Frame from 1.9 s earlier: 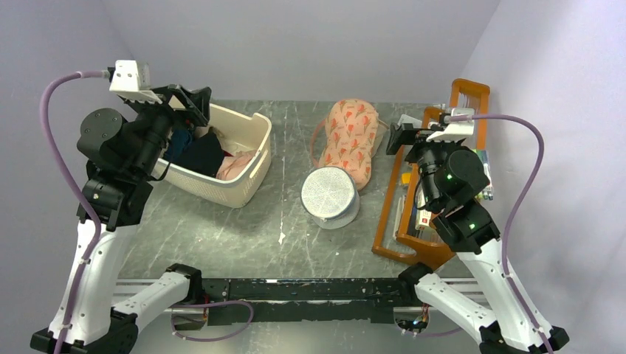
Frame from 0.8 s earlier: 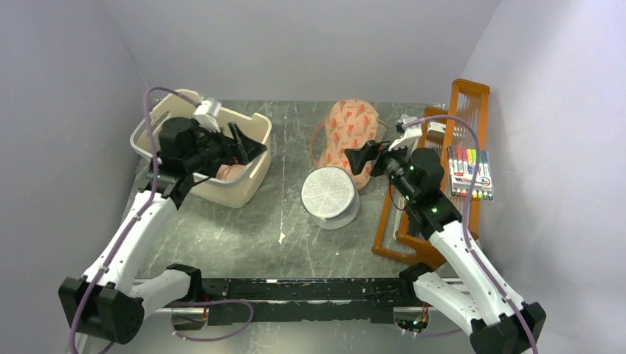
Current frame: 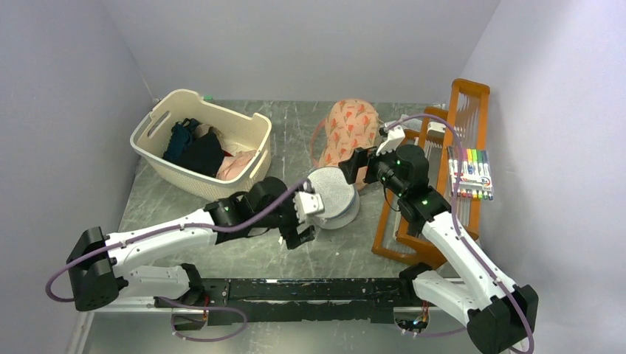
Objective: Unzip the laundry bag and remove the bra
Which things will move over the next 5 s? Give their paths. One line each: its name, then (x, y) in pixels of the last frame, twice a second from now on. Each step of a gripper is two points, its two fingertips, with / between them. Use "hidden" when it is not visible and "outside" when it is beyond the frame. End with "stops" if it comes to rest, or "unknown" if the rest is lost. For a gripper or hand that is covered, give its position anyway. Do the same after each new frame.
white mesh laundry bag: (331, 198) (331, 198) (333, 196) (333, 196) (324, 195) (314, 190) stops
robot's left gripper: (306, 208)/(313, 236) (313, 204)/(313, 233) (316, 202)/(318, 226) (318, 203)/(319, 208) (310, 194)/(310, 194) (296, 177)/(296, 177) stops
robot's right gripper: (340, 163)/(366, 156) (347, 162)/(375, 156) (347, 160)/(375, 154) (346, 161)/(374, 154) (337, 168)/(361, 159) (326, 164)/(345, 154) (308, 179)/(317, 173) (305, 176)/(309, 173) (307, 175)/(311, 172) (306, 178)/(310, 175) (310, 175)/(311, 175)

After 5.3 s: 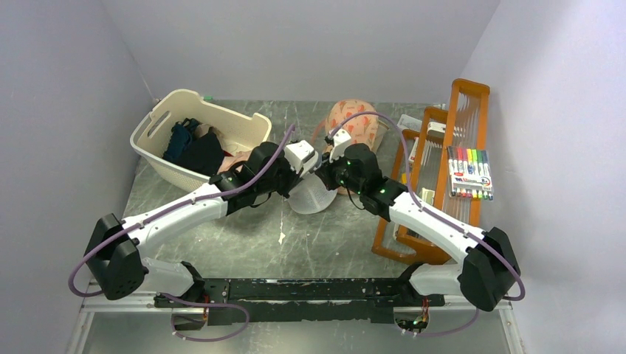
white mesh laundry bag: (312, 187) (311, 189) (309, 200) (310, 201) (309, 199) (308, 198) (311, 199) (311, 200) (311, 199) (312, 196) (314, 194)
robot's left gripper: (299, 179)/(299, 179) (302, 180)/(303, 182) (302, 177)/(313, 192) (299, 168)/(313, 187) (301, 168)/(314, 188) (296, 167)/(311, 183) (293, 161)/(308, 179) (302, 174)/(308, 181) (304, 177)/(304, 177) (303, 175)/(303, 175) (298, 170)/(308, 182)

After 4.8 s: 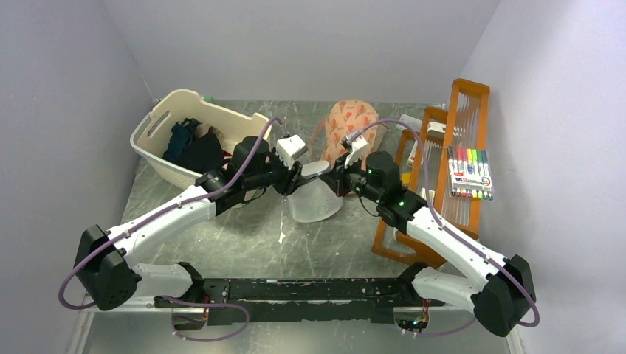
robot's right gripper: (321, 175)/(321, 174) (313, 180)/(314, 180) (315, 179)/(315, 178) (327, 173)/(328, 172) (333, 171)/(334, 171) (325, 174)/(325, 173) (316, 180)/(317, 180) (311, 184)/(311, 183) (311, 182)/(311, 182) (319, 176)/(320, 175) (329, 171)/(330, 171)

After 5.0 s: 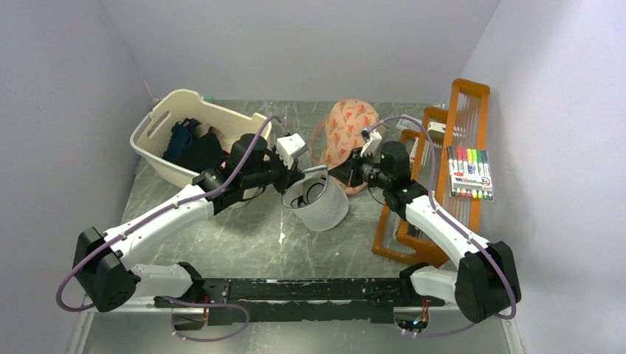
robot's right gripper: (330, 171)/(330, 171) (320, 175)/(321, 175) (313, 180)/(314, 180) (314, 179)/(314, 179) (322, 172)/(323, 172) (318, 176)/(318, 176) (314, 181)/(314, 180) (318, 176)/(319, 175) (325, 174)/(326, 174) (324, 174)/(325, 173) (317, 185)/(335, 178)

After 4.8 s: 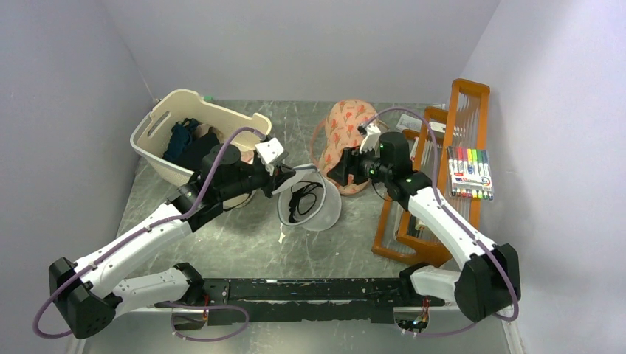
white mesh laundry bag: (309, 199) (309, 197) (309, 196) (310, 196) (310, 197) (312, 193) (319, 188) (321, 188) stops
grey bra with black straps: (306, 201) (307, 201) (308, 201) (309, 202) (310, 203) (314, 202) (320, 199) stops
robot's left gripper: (295, 172)/(295, 172) (292, 168)/(292, 168) (293, 170)/(293, 170) (295, 173)/(295, 173) (296, 174)/(296, 174) (290, 161)/(299, 175) (282, 151)/(301, 166) (314, 192)/(331, 210) (322, 201)/(327, 209) (322, 226)/(323, 227) (320, 219)/(327, 228)
robot's right gripper: (327, 174)/(342, 169) (320, 197)/(341, 190) (323, 190)/(345, 179) (301, 176)/(315, 156) (303, 168)/(305, 162) (313, 164)/(313, 163) (331, 151)/(332, 151) (331, 153)/(332, 153) (333, 152)/(334, 152) (331, 149)/(345, 148) (335, 173)/(355, 170)

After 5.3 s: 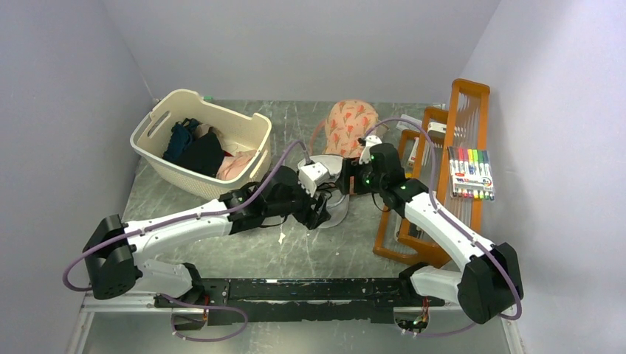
white mesh laundry bag: (323, 193) (324, 194) (314, 203) (313, 206) stops
grey bra with black straps: (324, 199) (326, 200) (315, 210) (313, 211) (313, 211) (313, 211) (313, 211) (313, 211) (312, 208) (312, 199) (315, 192)
robot's left gripper: (317, 202)/(330, 217) (320, 208)/(328, 217) (315, 230)/(325, 241) (319, 197)/(335, 210) (319, 198)/(329, 204) (316, 200)/(331, 208) (323, 198)/(335, 205) (332, 204)/(332, 204) (329, 192)/(329, 192) (324, 180)/(324, 180) (320, 153)/(320, 153)
robot's right gripper: (336, 183)/(354, 180) (341, 193)/(345, 192) (328, 196)/(333, 194) (330, 201)/(339, 198) (332, 201)/(333, 201) stops

